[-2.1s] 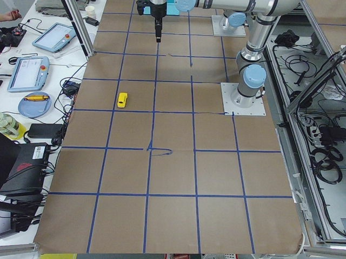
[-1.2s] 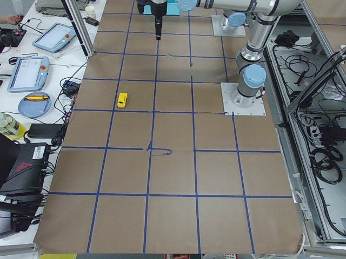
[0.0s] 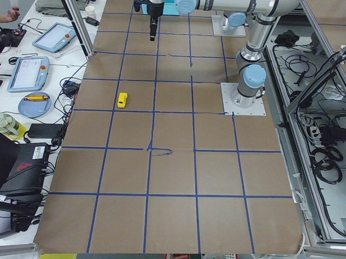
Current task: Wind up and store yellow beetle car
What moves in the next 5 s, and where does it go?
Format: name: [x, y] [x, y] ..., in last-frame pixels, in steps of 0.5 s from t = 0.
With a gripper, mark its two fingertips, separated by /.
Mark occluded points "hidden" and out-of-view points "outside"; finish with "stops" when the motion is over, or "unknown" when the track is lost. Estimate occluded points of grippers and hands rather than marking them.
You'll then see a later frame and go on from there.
robot's left gripper: [152, 41]/[153, 31] [154, 43]/[155, 32] [150, 46]/[155, 36] [136, 65]/[148, 57] [131, 81]/[145, 76] [131, 87]/[145, 84] [117, 90]/[132, 90] [117, 95]/[131, 96] [116, 95]/[129, 96] [114, 96]/[127, 97] [115, 97]/[127, 98]

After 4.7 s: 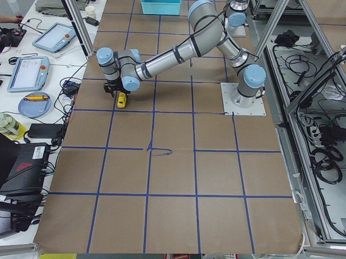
yellow toy beetle car: [122, 100] [122, 100] [122, 100] [122, 100] [122, 100] [122, 100] [122, 102] [122, 103] [122, 104] [122, 107] [122, 110]
robot's left gripper: [114, 97]/[127, 97] [116, 97]/[125, 98] [118, 97]/[125, 98] [119, 98]/[126, 98] [120, 98]/[125, 98] [120, 98]/[125, 98] [120, 99]/[125, 99] [120, 100]/[126, 100] [120, 102]/[125, 102] [119, 105]/[125, 105] [119, 108]/[125, 108]

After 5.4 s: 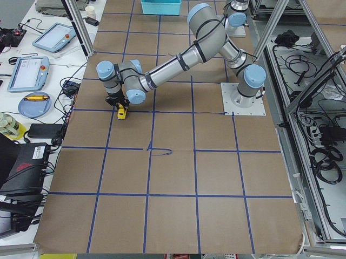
yellow toy beetle car: [122, 112] [122, 112] [122, 113] [122, 114] [123, 111] [124, 104] [124, 100] hidden hidden hidden hidden
robot's left gripper: [120, 109]/[125, 110] [120, 110]/[125, 110] [119, 110]/[125, 110] [119, 112]/[125, 112] [119, 112]/[125, 112] [115, 111]/[128, 112] [114, 111]/[129, 111] [115, 110]/[129, 111] [117, 102]/[132, 100] [128, 80]/[142, 74] [143, 54]/[153, 46]

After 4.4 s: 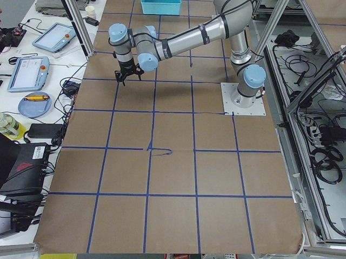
robot's left gripper: [125, 85]/[140, 79] [141, 58]/[151, 50] [156, 41]/[162, 32] [161, 36]/[165, 26] [161, 36]/[164, 26] [161, 36]/[164, 26] stops

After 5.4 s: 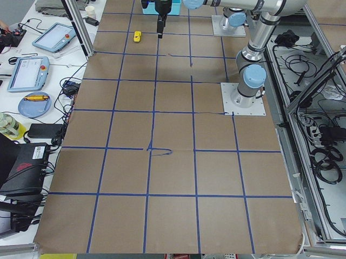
yellow toy beetle car: [137, 36] [137, 36] [137, 36] [137, 36] [137, 36] [138, 31] [138, 23] [139, 15] hidden hidden hidden
robot's right gripper: [152, 4]/outside [143, 16]/[136, 8] [140, 29]/[131, 23] [142, 35]/[132, 30] [143, 38]/[133, 34] [143, 40]/[133, 35] [140, 37]/[135, 35] [141, 24]/[136, 22] [146, 3]/[140, 1] outside outside

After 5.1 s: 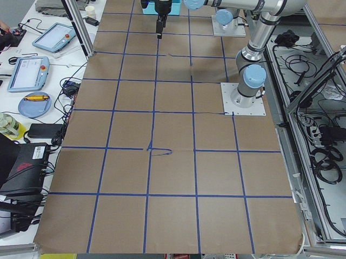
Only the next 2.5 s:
robot's right gripper: outside [164, 3]/[159, 3] [166, 3]/[159, 4] outside outside outside

